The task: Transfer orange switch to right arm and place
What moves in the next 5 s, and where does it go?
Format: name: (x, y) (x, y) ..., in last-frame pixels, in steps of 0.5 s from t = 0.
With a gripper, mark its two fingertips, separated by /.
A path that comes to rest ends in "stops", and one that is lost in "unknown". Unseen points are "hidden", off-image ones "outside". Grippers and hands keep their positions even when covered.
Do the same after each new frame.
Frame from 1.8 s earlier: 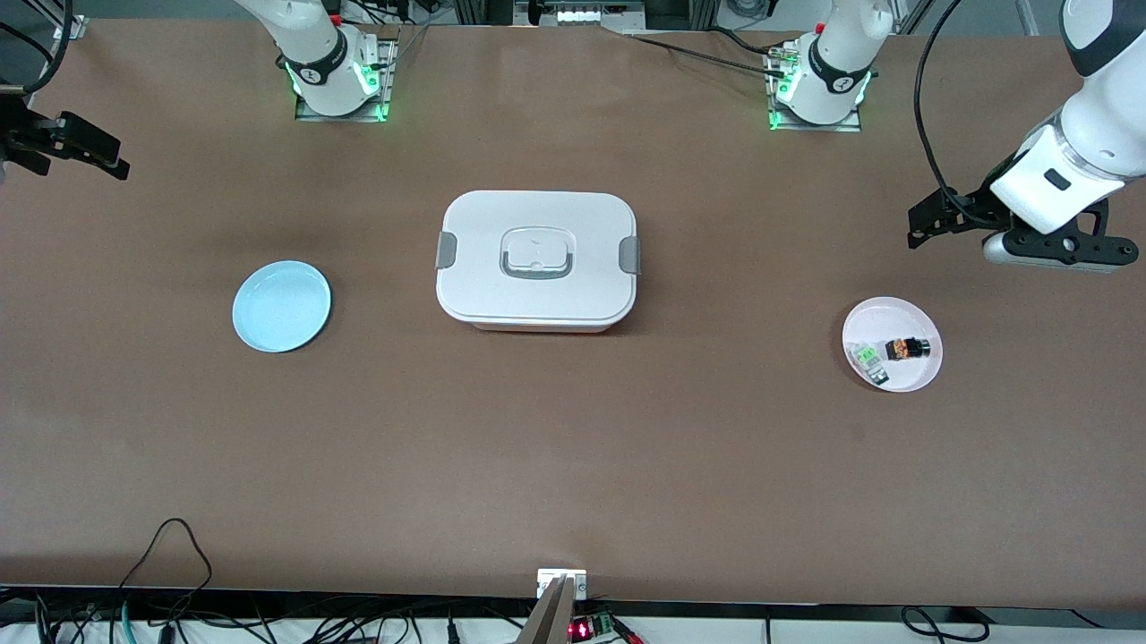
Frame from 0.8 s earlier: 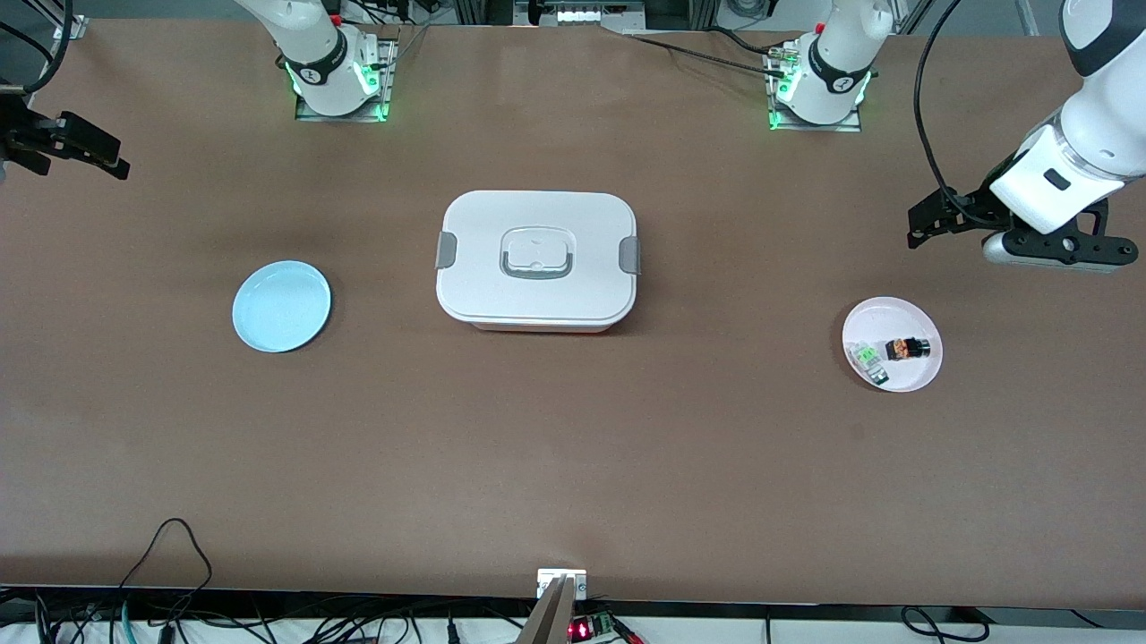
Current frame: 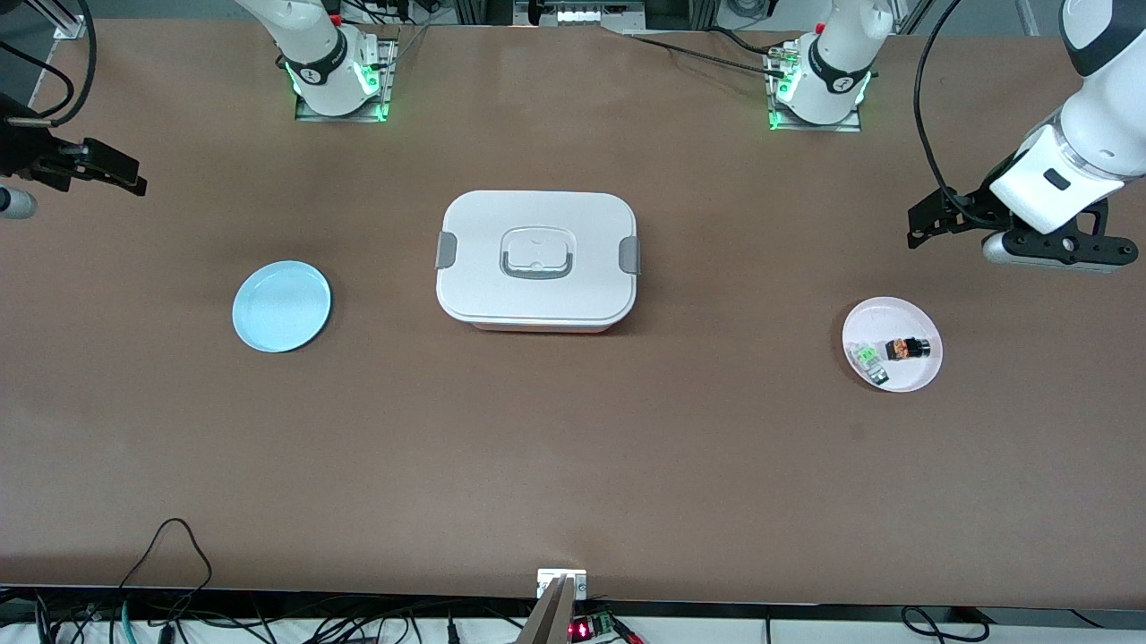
robot's left gripper: (911, 242)/(979, 249) (911, 242)/(979, 249) (911, 242)/(979, 249) (911, 242)/(979, 249) (911, 242)/(979, 249) (911, 242)/(979, 249) (912, 243)/(980, 250) (908, 239)/(971, 241) (938, 265)/(997, 259) (936, 298)/(996, 292) (918, 306)/(974, 300)
robot's right gripper: (72, 184)/(141, 189) (106, 211)/(172, 214) (127, 224)/(191, 225) (133, 225)/(197, 226) (133, 228)/(196, 229) stops

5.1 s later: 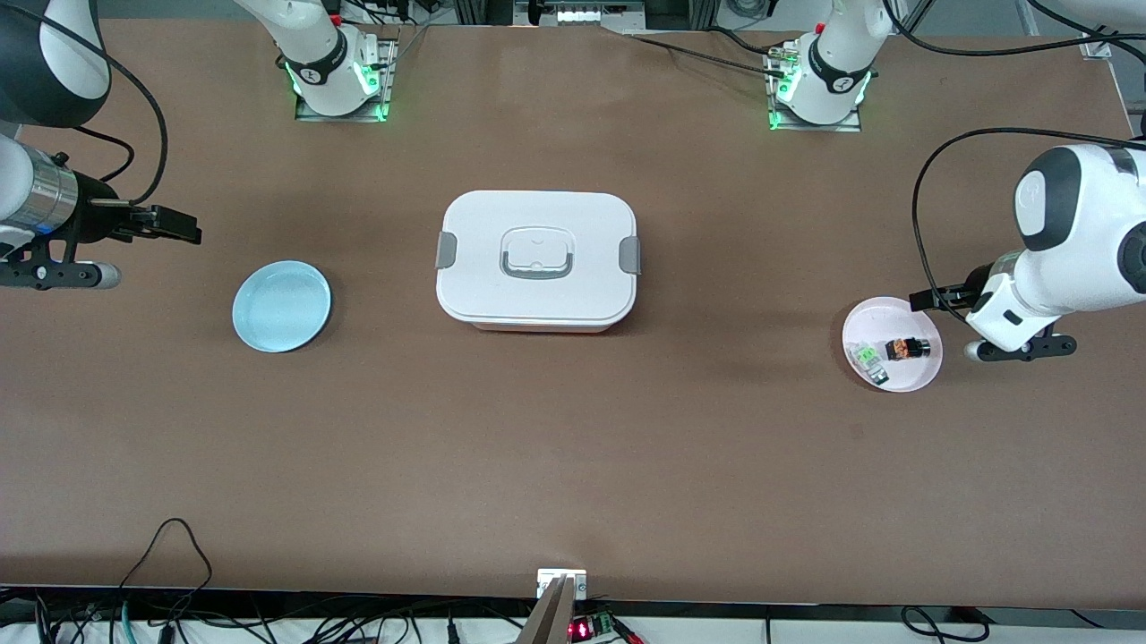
orange and black switch: (908, 349) (908, 349) (908, 349) (908, 349) (908, 349) (908, 349) (909, 343) (915, 328) (904, 314) (858, 296) (756, 286)
robot's left gripper: (914, 305)/(969, 300) (909, 296)/(962, 290) (907, 334)/(956, 328) (892, 346)/(938, 342) (886, 351)/(931, 348) (888, 352)/(924, 349) (890, 350)/(923, 348) (905, 329)/(942, 328) (898, 315)/(937, 321) (851, 289)/(876, 310) (753, 260)/(755, 295)
robot's right gripper: (134, 235)/(196, 237) (132, 239)/(194, 242) (133, 240)/(194, 243) (135, 239)/(196, 244) (139, 241)/(201, 245) (143, 243)/(205, 246) (153, 243)/(215, 245) (180, 248)/(237, 249) (249, 220)/(288, 213) (335, 227)/(351, 221) (424, 237)/(436, 234)

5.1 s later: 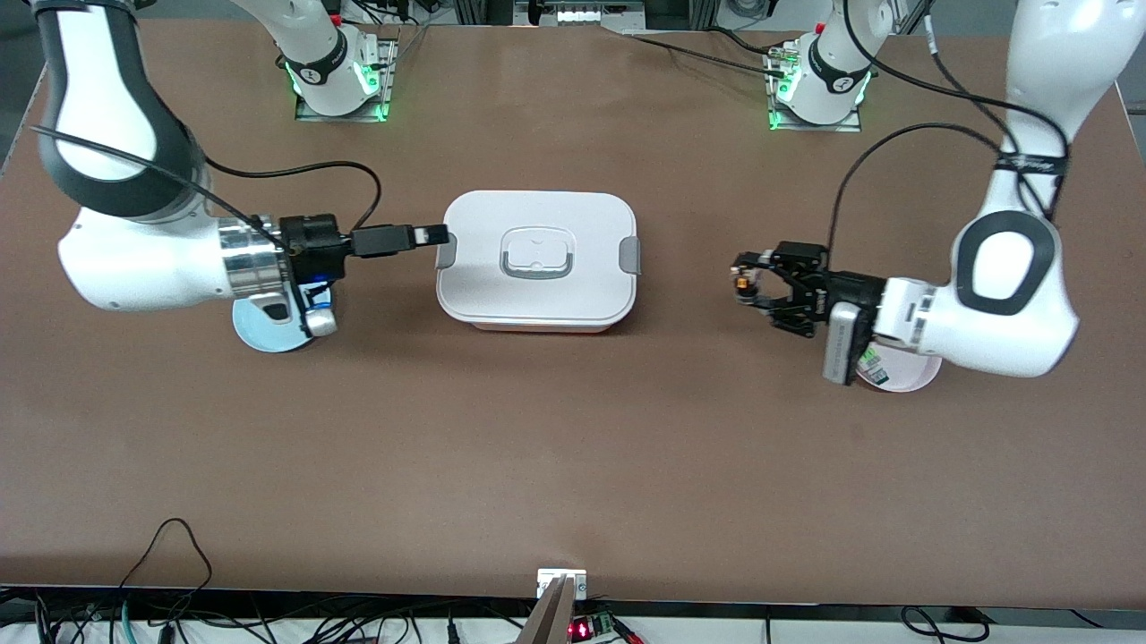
orange and black switch: (743, 284) (628, 294) (575, 281) (533, 267) (515, 262) (508, 260) (508, 259) (508, 260) (507, 265) (500, 270) (484, 266)
robot's left gripper: (738, 260)/(738, 296) (623, 267)/(618, 312) (572, 253)/(567, 301) (527, 241)/(527, 290) (509, 236)/(512, 285) (500, 233)/(504, 281) (501, 234)/(504, 282) (501, 235)/(505, 284) (505, 232)/(510, 290) (523, 239)/(528, 305) (591, 240)/(585, 307)
robot's right gripper: (434, 235)/(447, 233) (473, 230)/(488, 237) (495, 230)/(503, 249) (500, 231)/(501, 257) (505, 235)/(506, 262) (514, 233)/(513, 261) (521, 240)/(521, 255) (523, 243)/(523, 255) (521, 249)/(520, 258) (514, 254)/(513, 262) (495, 255)/(497, 260)

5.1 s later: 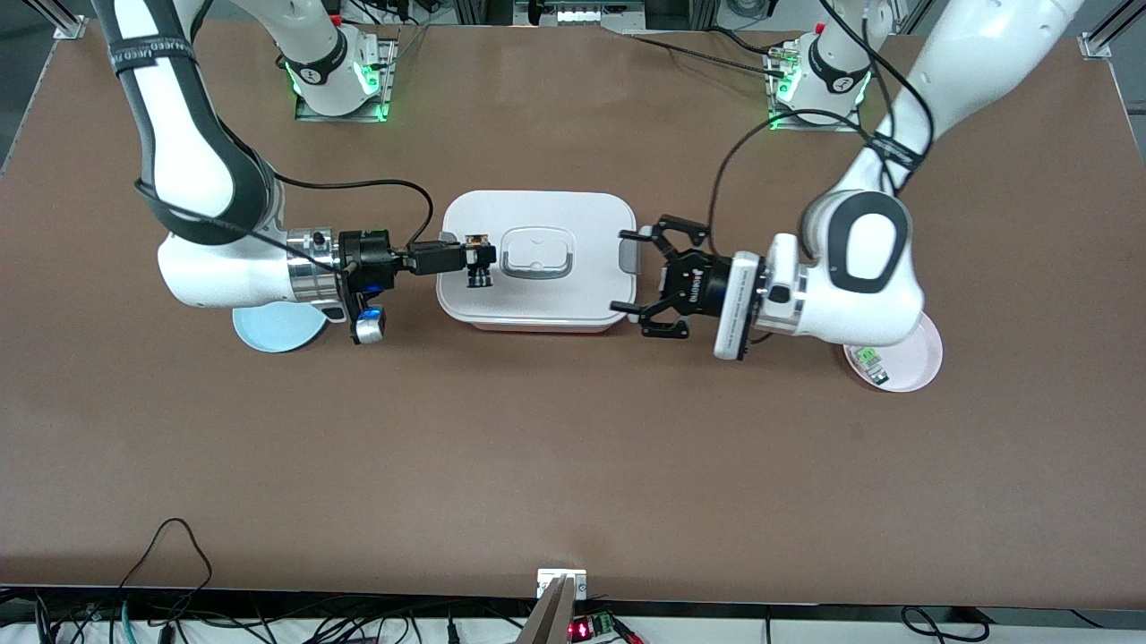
orange and black switch: (480, 265) (437, 254) (386, 265) (323, 284) (280, 299) (264, 304) (268, 305) (276, 304) stops
robot's left gripper: (621, 235)/(612, 300) (710, 207)/(701, 264) (770, 174)/(778, 228) (856, 208)/(900, 250) (885, 272)/(947, 302) (907, 261)/(975, 276) (920, 221)/(994, 231) (925, 218)/(1000, 228) (909, 213)/(984, 225) stops
robot's right gripper: (490, 250)/(494, 253) (443, 240)/(456, 237) (384, 258)/(402, 250) (307, 280)/(326, 267) (264, 304)/(281, 286) (248, 310)/(260, 290) (254, 318)/(264, 298) (264, 319)/(271, 299) (266, 321)/(271, 301) (275, 321)/(280, 302) (259, 318)/(274, 283)

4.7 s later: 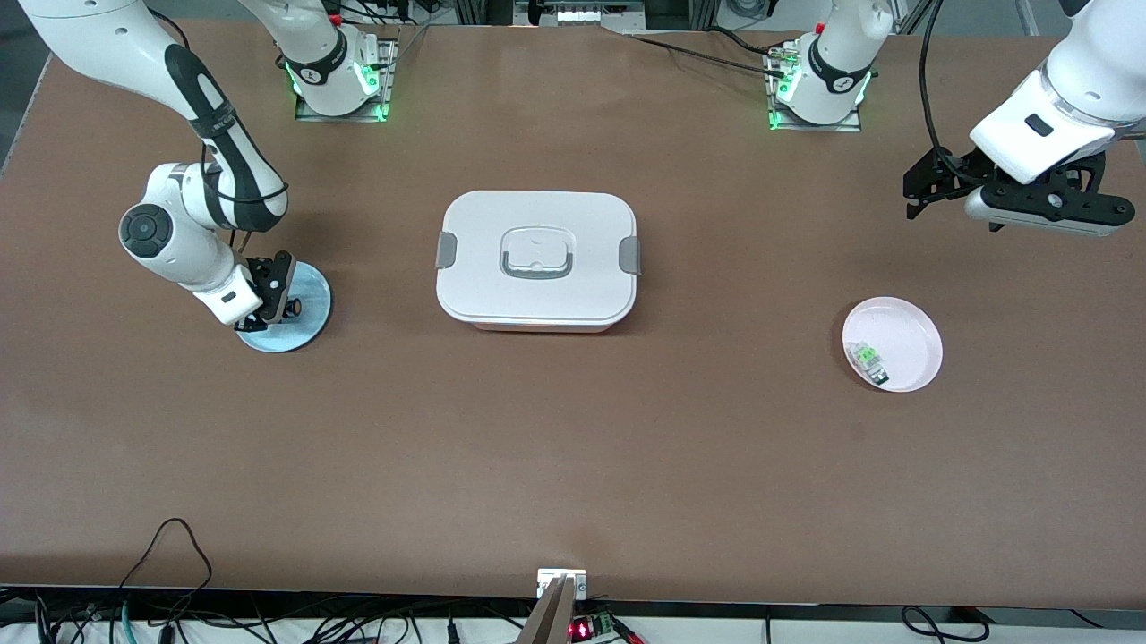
robot's right gripper: (274, 321)/(280, 301) (249, 313)/(272, 271) (223, 302)/(263, 265) (211, 279)/(265, 261) (162, 257)/(233, 251) (70, 254)/(144, 258) (20, 229)/(97, 238) (43, 191)/(116, 200) (43, 178)/(116, 186) stops

